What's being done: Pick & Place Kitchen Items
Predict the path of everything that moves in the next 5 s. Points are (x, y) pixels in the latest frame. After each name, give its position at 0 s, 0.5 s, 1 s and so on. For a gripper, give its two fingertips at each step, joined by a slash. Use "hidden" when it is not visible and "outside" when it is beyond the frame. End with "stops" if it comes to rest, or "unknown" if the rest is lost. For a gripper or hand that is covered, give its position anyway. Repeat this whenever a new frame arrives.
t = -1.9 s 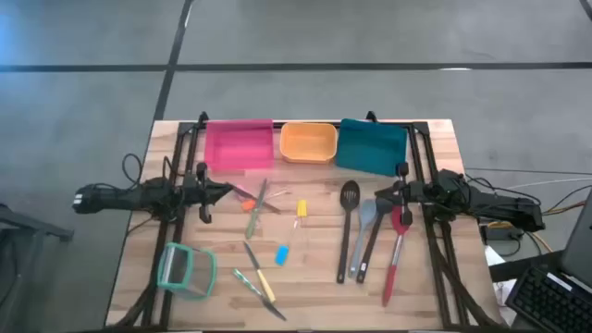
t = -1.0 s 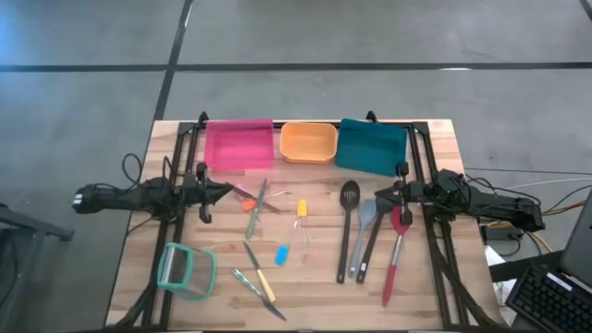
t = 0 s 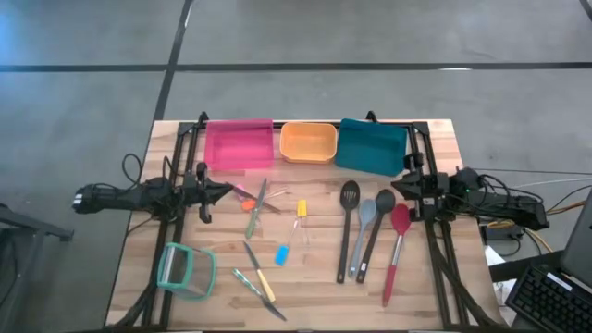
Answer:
robot's left gripper: (234, 189)/(234, 189) (234, 189)/(234, 189) (234, 189)/(234, 189) (234, 189)/(234, 189) (234, 189)/(234, 189) (234, 189)/(234, 189) (232, 182)/(232, 183) (232, 187)/(231, 188) (255, 193)/(257, 201) (253, 202)/(258, 208) (256, 203)/(261, 209)
robot's right gripper: (390, 184)/(390, 184) (359, 186)/(359, 186) (318, 205)/(318, 205) (290, 213)/(290, 213) (287, 220)/(283, 212) (325, 199)/(324, 199) (367, 187)/(367, 187) (378, 185)/(378, 185) stops

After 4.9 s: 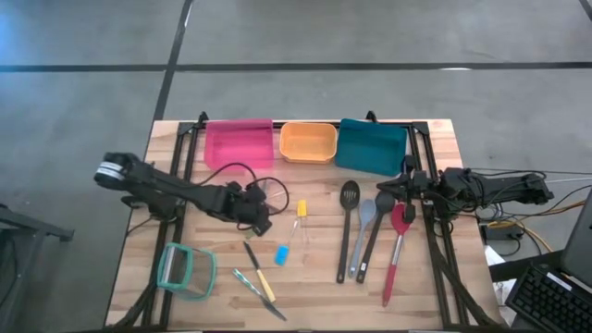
green-handled knife: (256, 209) (256, 209) (256, 209) (256, 209) (257, 210) (257, 210) (258, 210) (259, 209) (261, 209) (264, 206) (287, 199)
robot's left gripper: (256, 204)/(261, 210) (251, 204)/(258, 211) (251, 205)/(258, 213) (253, 206)/(260, 213) (254, 205)/(261, 212) (252, 207)/(259, 213) (255, 208)/(262, 214) (254, 209)/(260, 213) (259, 209)/(261, 211) (260, 207)/(262, 209) (287, 196)/(288, 198)

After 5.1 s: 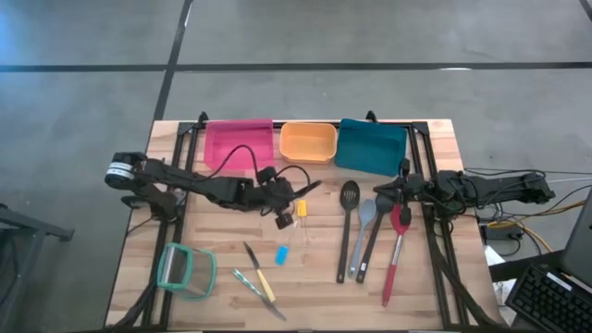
green-handled knife: (293, 197) (287, 172) (269, 148) (245, 134) (238, 138) (238, 147) (244, 151) stops
robot's left gripper: (294, 193)/(295, 196) (303, 176)/(304, 178) (262, 143)/(263, 145) (237, 128)/(238, 131) (234, 137)/(235, 139) (236, 149)/(237, 151) (241, 151)/(243, 154) (235, 144)/(238, 149) (235, 137)/(239, 141) (253, 157)/(256, 161) (264, 184)/(265, 190)
robot's right gripper: (373, 191)/(373, 190) (369, 194)/(369, 193) (368, 192)/(368, 192) (368, 190)/(368, 189) (367, 190)/(367, 189) (367, 190)/(367, 189) (367, 192)/(367, 191) (367, 192)/(367, 191) (367, 192)/(367, 191) (366, 194)/(366, 193) (356, 201)/(356, 201)

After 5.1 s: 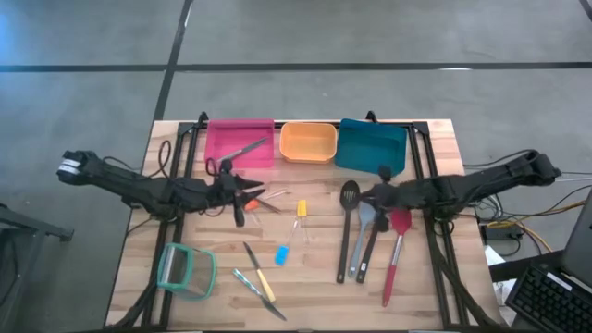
red serving spoon: (396, 252) (396, 252) (396, 252) (396, 252) (396, 252) (396, 252) (395, 246) (393, 231) (383, 196) (382, 158) (386, 146)
black slotted spoon: (347, 227) (347, 227) (347, 227) (347, 227) (347, 227) (347, 227) (342, 226) (337, 226) stops
gray-blue spoon: (362, 234) (362, 234) (362, 234) (362, 234) (361, 234) (361, 234) (352, 233) (347, 232) stops
black solid spoon: (375, 231) (375, 231) (375, 231) (375, 231) (375, 231) (375, 231) (362, 229) (355, 228) stops
robot's left gripper: (263, 183)/(265, 189) (260, 180)/(262, 186) (260, 177)/(261, 184) (255, 166)/(258, 172) stops
robot's right gripper: (354, 198)/(354, 197) (371, 211)/(372, 211) (386, 238)/(387, 237) (381, 272)/(385, 271) (384, 275)/(397, 273) (385, 270)/(395, 268) (395, 266)/(399, 265) (403, 248)/(406, 247) (390, 210)/(393, 209) (393, 168)/(395, 166) (402, 158)/(404, 156)

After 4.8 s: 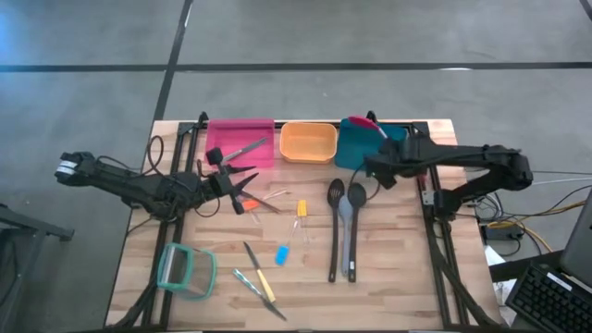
red serving spoon: (388, 145) (383, 146) (378, 153) (378, 153) (378, 154) (378, 154) (379, 154) (379, 153) (379, 150) stops
robot's right gripper: (401, 159)/(403, 157) (395, 155)/(397, 153) (391, 162)/(392, 160) (389, 166)/(390, 164) (384, 168)/(391, 160) (387, 162)/(395, 154) (368, 172)/(372, 167) (384, 173)/(384, 173) (384, 168)/(384, 168) (372, 176)/(372, 176) (339, 192)/(339, 192)

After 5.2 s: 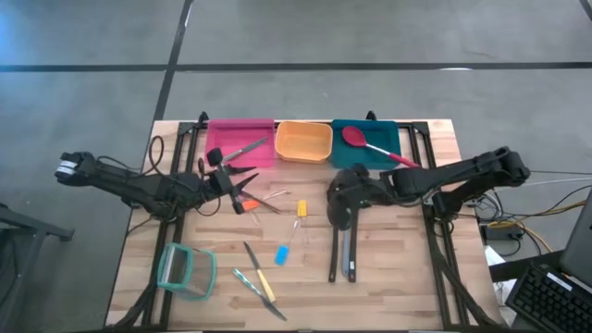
yellow silicone brush: (303, 221) (303, 221) (303, 221) (303, 221) (303, 221) (308, 219) (313, 216) (316, 206) (320, 169) (315, 150) (309, 145)
black slotted spoon: (335, 226) (335, 226) (335, 226) (335, 226) (335, 226) (335, 226) (347, 227) (348, 222) stops
blue silicone spatula: (287, 244) (287, 244) (287, 244) (287, 244) (287, 243) (291, 235) (297, 231) stops
robot's right gripper: (326, 193)/(326, 192) (310, 206)/(312, 201) (304, 211)/(312, 199) (300, 216)/(311, 203) (296, 215)/(305, 205) (306, 209)/(312, 203) (309, 205)/(309, 204) (300, 195)/(300, 195) (299, 158)/(299, 157) (298, 134)/(298, 133) (294, 134)/(295, 133)

